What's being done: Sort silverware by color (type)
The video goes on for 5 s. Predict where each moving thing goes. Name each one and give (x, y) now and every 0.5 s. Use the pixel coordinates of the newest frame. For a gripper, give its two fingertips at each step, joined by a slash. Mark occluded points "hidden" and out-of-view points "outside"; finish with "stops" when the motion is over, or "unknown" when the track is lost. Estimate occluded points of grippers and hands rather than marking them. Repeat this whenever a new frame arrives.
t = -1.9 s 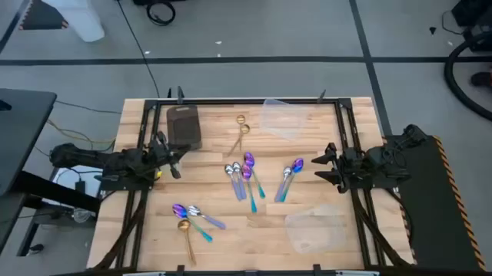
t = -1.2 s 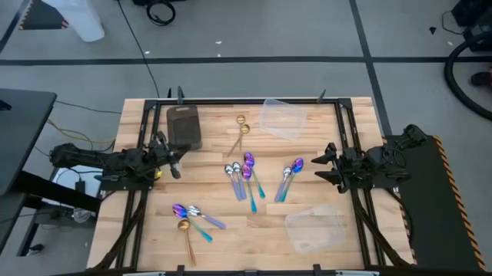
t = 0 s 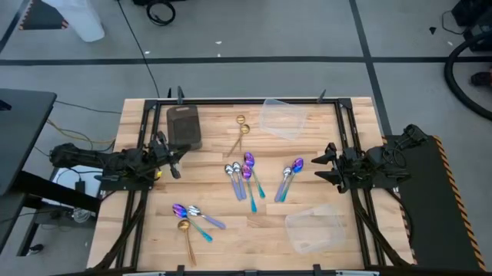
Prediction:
robot's left gripper: (191, 145)/(192, 147) (191, 145)/(192, 147) (190, 144)/(191, 146) (190, 144)/(191, 146) (186, 140)/(187, 141) (180, 128)/(181, 129) (185, 122)/(186, 124) (183, 116)/(187, 121) stops
robot's right gripper: (314, 172)/(311, 161) (314, 172)/(311, 161) (314, 172)/(311, 161) (315, 168)/(312, 157) (316, 152)/(316, 143) (316, 146)/(315, 140) (296, 149)/(299, 143) (278, 163)/(284, 157) (279, 179)/(287, 175) (288, 183)/(295, 180) (291, 181)/(299, 178)

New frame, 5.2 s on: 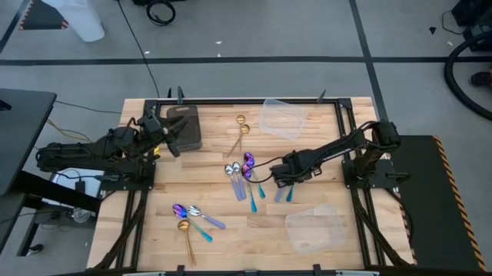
iridescent spoon with teal handle: (292, 179) (294, 179) (296, 176) (289, 165) (275, 137) (273, 117) (277, 108) (280, 108) (284, 115) (284, 117) (282, 120)
robot's left gripper: (185, 116)/(188, 121) (185, 117)/(189, 122) (185, 117)/(189, 122) (185, 117)/(189, 122) (188, 111)/(192, 115) (189, 105)/(194, 110) (185, 94)/(190, 99) (182, 90)/(187, 95) stops
robot's right gripper: (292, 180)/(300, 177) (296, 183)/(298, 182) (300, 179)/(300, 179) (292, 169)/(293, 169) (274, 133)/(274, 133) (275, 113)/(275, 113) (279, 105)/(280, 105) (280, 114)/(281, 113) (284, 116)/(285, 116) (284, 119)/(284, 119) (283, 122)/(284, 121)

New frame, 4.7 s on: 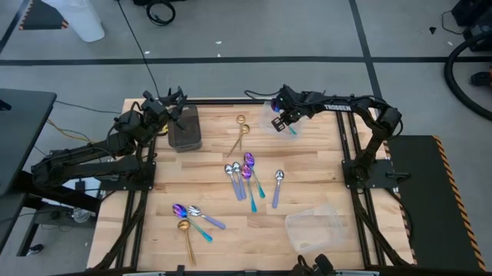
iridescent spoon with teal handle: (254, 173) (254, 173) (254, 173) (254, 173) (254, 173) (255, 173) (256, 173) (257, 171) (259, 157) (262, 140) (269, 121)
robot's right gripper: (283, 121)/(284, 120) (281, 122)/(284, 120) (266, 122)/(269, 119) (257, 139)/(261, 135) (255, 162)/(259, 158) (252, 173)/(256, 169) (254, 178)/(257, 174) (256, 173)/(257, 172) (258, 159)/(258, 159) (260, 139)/(260, 139) (267, 120)/(267, 120)

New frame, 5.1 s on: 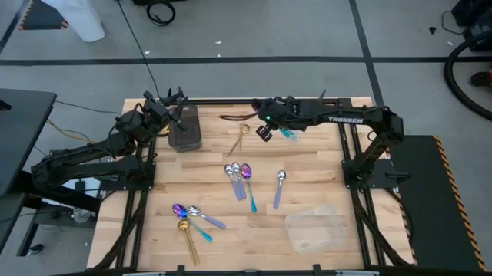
iridescent spoon with teal handle: (271, 119) (280, 110) (280, 114) (281, 118) stops
robot's left gripper: (183, 92)/(188, 96) (183, 92)/(188, 97) (183, 92)/(188, 97) (183, 92)/(188, 97) (198, 103)/(201, 109) (216, 135)/(218, 140) (227, 141)/(231, 144) (231, 161)/(235, 163) (230, 172)/(235, 174) (227, 177)/(235, 179) (232, 179)/(239, 182)
robot's right gripper: (269, 118)/(269, 117) (278, 110)/(279, 110) (281, 115)/(282, 114) (282, 120)/(284, 119) (274, 113)/(277, 111) (272, 108)/(274, 105) (286, 114)/(288, 111) (297, 108)/(299, 105) stops

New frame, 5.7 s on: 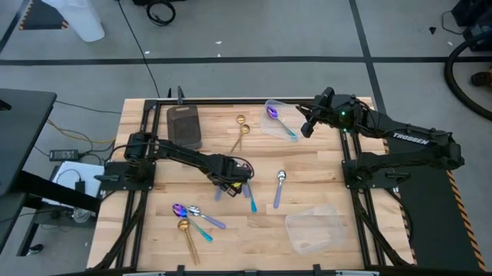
silver spoon with lavender handle: (224, 182) (221, 183) (220, 183) (220, 175) (217, 162) (209, 149) (198, 138) (191, 130) (187, 125) stops
robot's left gripper: (216, 181)/(221, 186) (216, 183)/(217, 185) (218, 182)/(220, 184) (219, 180)/(220, 182) (218, 161)/(220, 162) (206, 150)/(207, 151) (196, 137)/(198, 139) (186, 126)/(188, 128) (185, 122)/(187, 124) (184, 126)/(186, 127) (185, 128)/(188, 129)

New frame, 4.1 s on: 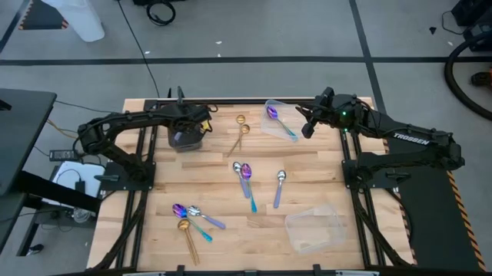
silver spoon with lavender handle: (187, 124) (187, 127) (187, 130) (187, 134) stops
robot's left gripper: (185, 123)/(187, 124) (184, 126)/(186, 127) (186, 129)/(188, 130) (185, 131)/(189, 133) (187, 124)/(191, 126) (196, 136)/(200, 140) (201, 158)/(205, 162) (200, 175)/(204, 179) (197, 194)/(202, 197) (189, 211)/(195, 213) (205, 215)/(209, 219)
robot's right gripper: (295, 108)/(297, 105) (295, 108)/(297, 105) (295, 108)/(297, 105) (295, 108)/(297, 105) (295, 108)/(297, 105) (295, 108)/(297, 105) (294, 107)/(296, 104) (294, 107)/(296, 104) (283, 108)/(285, 104) (284, 99)/(286, 96) (283, 98)/(285, 94)

